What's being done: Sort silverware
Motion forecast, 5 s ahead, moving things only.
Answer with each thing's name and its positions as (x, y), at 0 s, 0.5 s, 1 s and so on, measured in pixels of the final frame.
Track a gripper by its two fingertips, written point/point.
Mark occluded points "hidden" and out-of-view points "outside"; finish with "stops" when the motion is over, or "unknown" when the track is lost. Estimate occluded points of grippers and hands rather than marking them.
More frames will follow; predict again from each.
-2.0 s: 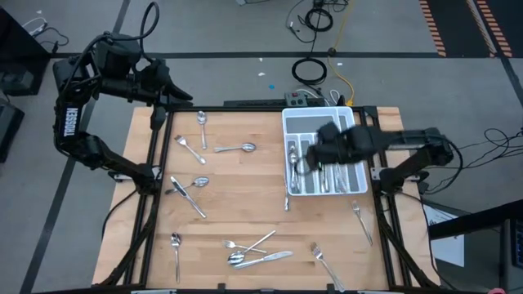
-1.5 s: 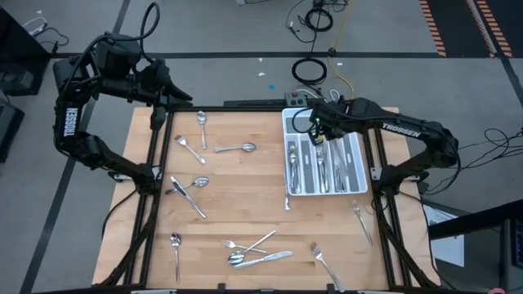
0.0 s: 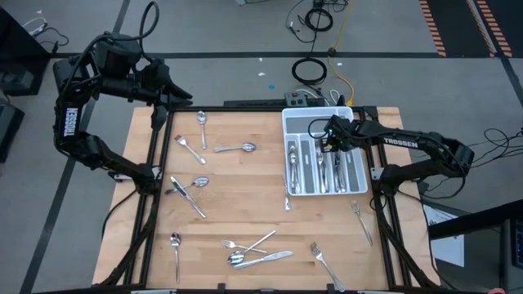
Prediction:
robot's left gripper: (192, 97)/(192, 103) (192, 97)/(192, 103) (207, 129)/(208, 133) (237, 194)/(237, 198) (242, 219)/(243, 224) (256, 233)/(257, 237) (252, 240)/(254, 244) (256, 239)/(257, 244) (256, 243)/(257, 248) (255, 244)/(256, 244) (254, 236)/(254, 237)
robot's right gripper: (333, 145)/(340, 144) (309, 165)/(312, 162) (318, 209)/(321, 204) (324, 216)/(326, 211) (324, 213)/(327, 208) stops

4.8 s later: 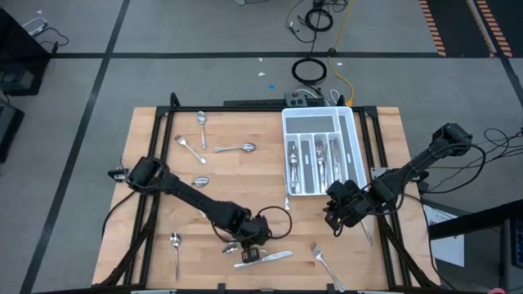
large silver spoon: (246, 243) (246, 243) (246, 244) (246, 244) (245, 243) (244, 240) (241, 235) stops
robot's left gripper: (254, 241)/(254, 242) (255, 228)/(255, 228) (248, 228)/(249, 235) (252, 225)/(255, 233) (249, 230)/(253, 238) (249, 230)/(251, 237) (249, 232)/(249, 232) (241, 227)/(241, 227) (242, 206)/(242, 207) (217, 219)/(220, 223) (214, 245)/(219, 246)

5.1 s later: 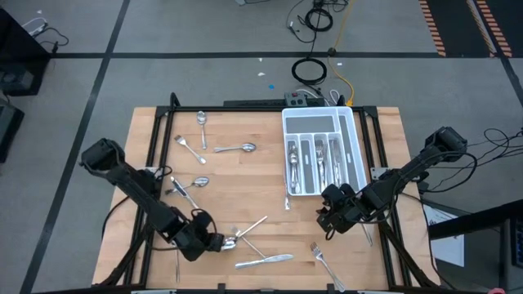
large silver spoon: (243, 234) (243, 234) (243, 232) (244, 213) (235, 164) (281, 163) (288, 161) (293, 165) stops
robot's left gripper: (214, 246)/(220, 247) (223, 245)/(229, 246) (229, 246)/(229, 246) (222, 222)/(223, 223) (238, 164)/(238, 164) (269, 135)/(269, 135) (281, 127)/(280, 128) (288, 138)/(288, 139) (289, 147)/(288, 148) (287, 142)/(286, 142) (289, 143)/(288, 144)
robot's right gripper: (317, 211)/(322, 204) (317, 213)/(323, 206) (318, 212)/(323, 205) (317, 210)/(322, 203) (316, 209)/(322, 202) (314, 203)/(320, 197) (315, 202)/(322, 197) (317, 201)/(324, 195) (316, 197)/(323, 191) stops

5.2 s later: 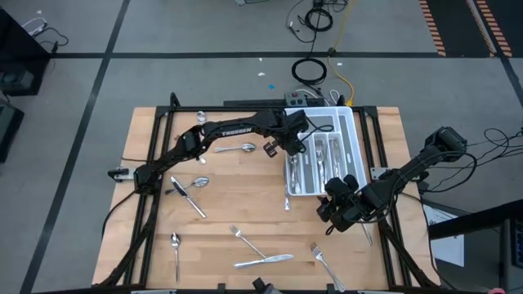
large silver fork: (327, 266) (327, 266) (327, 266) (327, 266) (327, 266) (327, 266) (327, 266) (328, 265) (331, 259) (320, 251) (314, 239)
robot's left gripper: (291, 142)/(291, 143) (289, 144)/(288, 144) (290, 145)/(287, 147) (288, 139)/(286, 143) (241, 154)/(241, 159) (177, 134)/(176, 139) (174, 137)/(173, 142) (179, 141)/(178, 147) stops
robot's right gripper: (318, 197)/(324, 190) (318, 197)/(324, 190) (317, 198)/(326, 189) (316, 198)/(325, 190) (297, 222)/(302, 210) (317, 234)/(318, 220) (314, 245)/(314, 231) (317, 254)/(315, 243) (312, 251)/(312, 251) (304, 238)/(304, 238) (300, 226)/(300, 226)

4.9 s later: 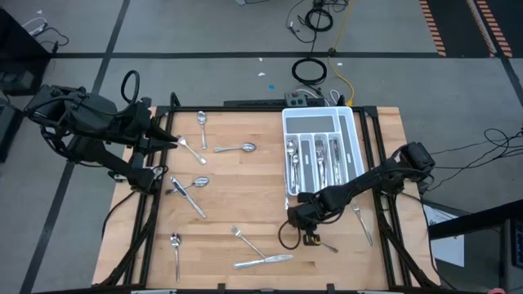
large silver fork: (315, 239) (312, 238) (311, 240) (310, 241) (311, 229) (318, 189) (321, 166) stops
robot's left gripper: (179, 141)/(179, 146) (183, 144)/(182, 150) (186, 148)/(186, 153) (186, 148)/(186, 153) (186, 148)/(186, 153) (186, 147)/(186, 152) (187, 137)/(187, 143) (187, 136)/(187, 142) (187, 136)/(187, 142) (182, 101)/(185, 105) (186, 123)/(188, 126)
robot's right gripper: (300, 226)/(300, 226) (297, 227)/(297, 225) (294, 232)/(293, 223) (293, 236)/(292, 227) (285, 229)/(285, 229) (303, 159)/(303, 159) (318, 144)/(318, 144) (319, 148)/(319, 148) (317, 147)/(320, 146) (309, 120)/(312, 117) (309, 107)/(312, 104)

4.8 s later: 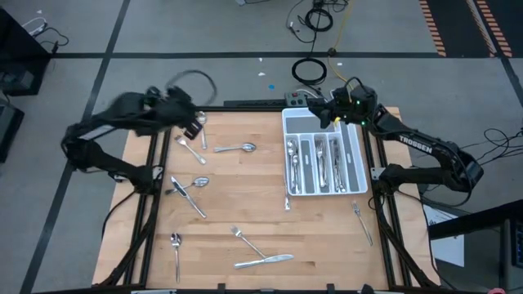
small silver fork: (190, 149) (190, 149) (190, 149) (190, 149) (190, 149) (192, 148) (194, 146) (193, 146) (195, 146) (212, 121) (242, 95)
robot's left gripper: (184, 106)/(188, 109) (193, 137)/(194, 140) (193, 140)/(192, 144) (188, 140)/(187, 143) (188, 146)/(188, 147) (207, 130)/(207, 130) (199, 138)/(198, 143) (193, 141)/(191, 147) (191, 143)/(191, 144) (205, 124)/(205, 124) (249, 92)/(250, 93)
robot's right gripper: (308, 108)/(312, 105) (309, 108)/(312, 105) (308, 113)/(311, 109) (308, 113)/(311, 109) (308, 112)/(311, 108) (308, 113)/(311, 109) (306, 116)/(311, 109) stops

